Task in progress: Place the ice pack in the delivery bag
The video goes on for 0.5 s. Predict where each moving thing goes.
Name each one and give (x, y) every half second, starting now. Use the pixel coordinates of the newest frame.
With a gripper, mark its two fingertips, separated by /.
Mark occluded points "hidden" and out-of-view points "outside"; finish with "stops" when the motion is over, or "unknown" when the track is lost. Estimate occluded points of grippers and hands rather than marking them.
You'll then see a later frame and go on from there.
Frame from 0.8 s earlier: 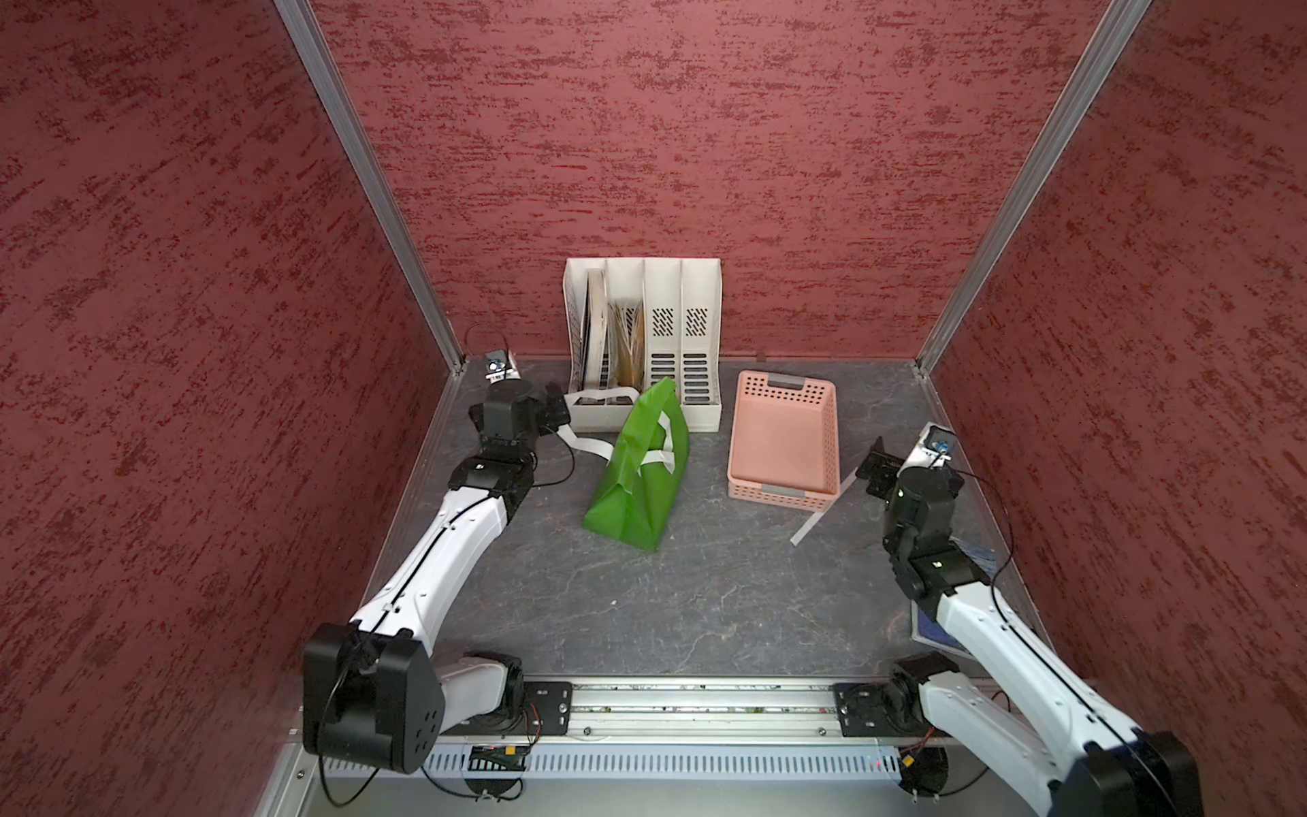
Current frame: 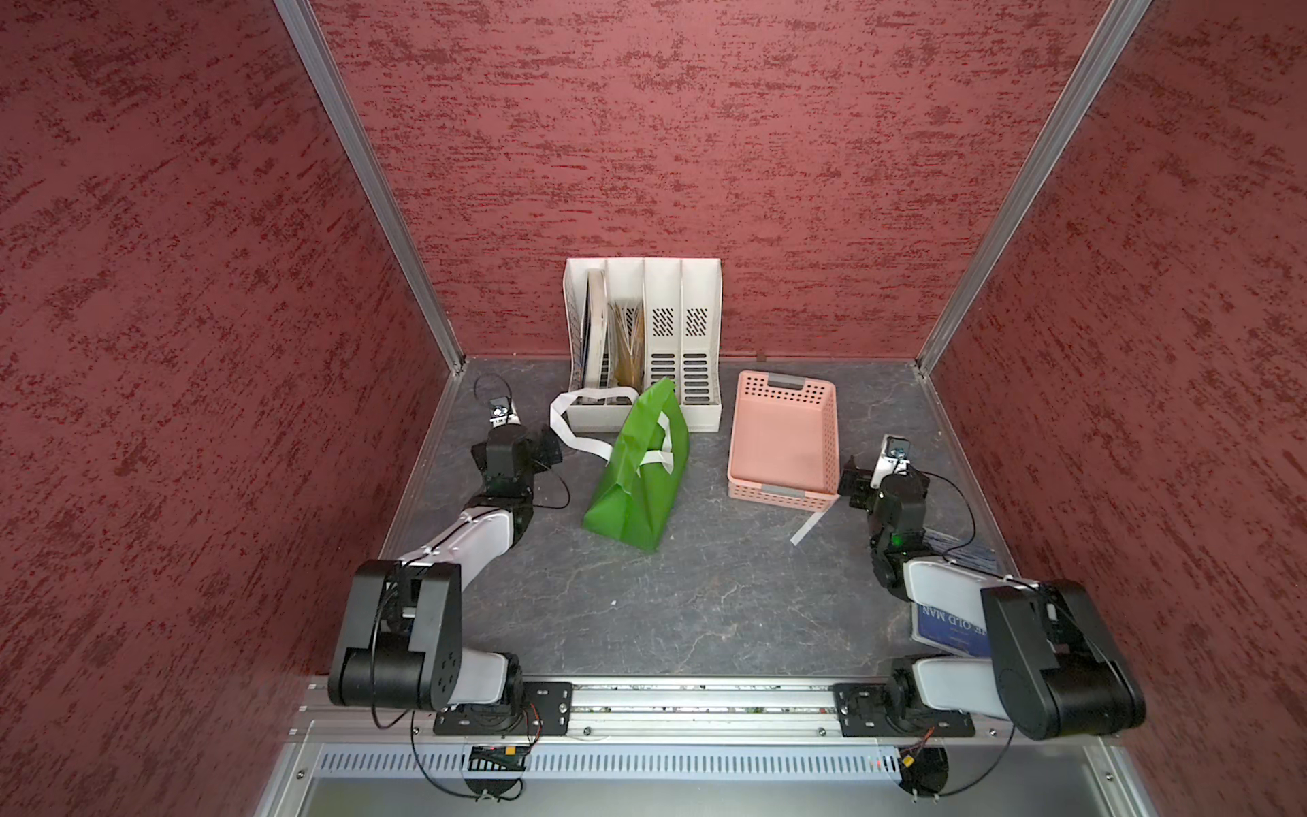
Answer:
robot's left gripper: (494, 439)/(543, 428) (504, 465)/(552, 458)

